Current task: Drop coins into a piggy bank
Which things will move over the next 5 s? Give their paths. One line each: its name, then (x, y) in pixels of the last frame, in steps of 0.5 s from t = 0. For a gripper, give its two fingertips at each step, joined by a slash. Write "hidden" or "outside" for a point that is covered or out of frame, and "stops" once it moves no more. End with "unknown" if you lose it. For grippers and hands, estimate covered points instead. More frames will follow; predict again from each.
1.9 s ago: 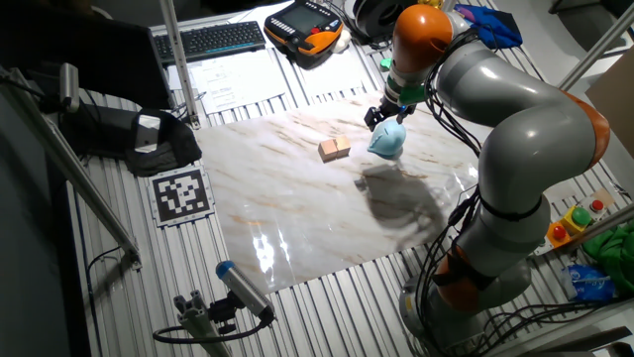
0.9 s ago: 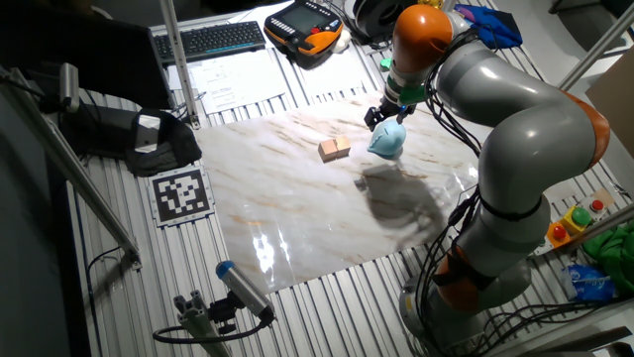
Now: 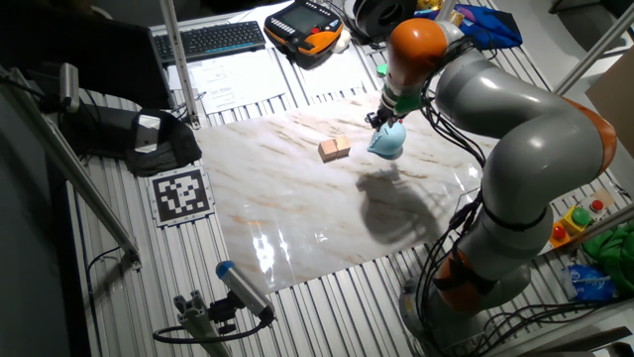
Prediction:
gripper: (376, 129)/(387, 126) (373, 130)/(375, 130) (366, 135)/(366, 135) (360, 138)/(360, 138) (352, 144)/(352, 144) stops

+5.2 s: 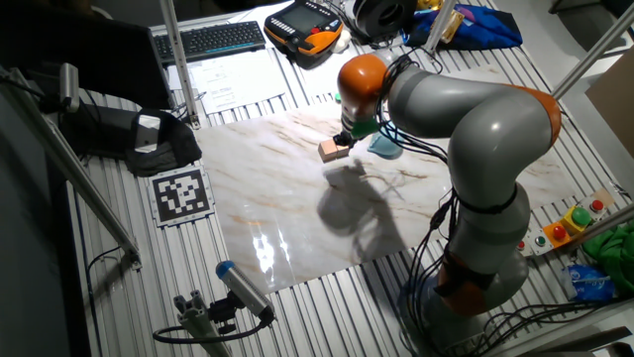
gripper: (350, 145)/(350, 145) (345, 143)/(345, 143) (338, 141)/(338, 141) (336, 142)/(338, 141) stops

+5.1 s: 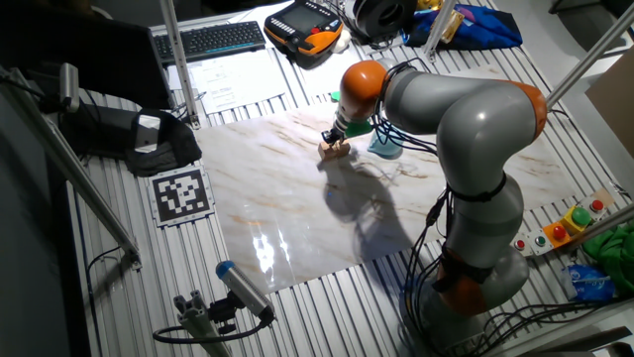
small silver coin: (335, 143) (335, 143) (335, 143) (335, 143) (335, 142) (340, 137) (352, 130) (362, 129) (368, 131) (373, 131) (379, 132)
gripper: (331, 143)/(339, 141) (331, 143)/(339, 141) (331, 143)/(339, 141) (333, 143)/(337, 141) (335, 141)/(336, 141) (339, 135)/(340, 135) (350, 128)/(350, 128) (360, 127)/(361, 127) (366, 129)/(366, 128) (371, 129)/(371, 129) (377, 130)/(377, 130)

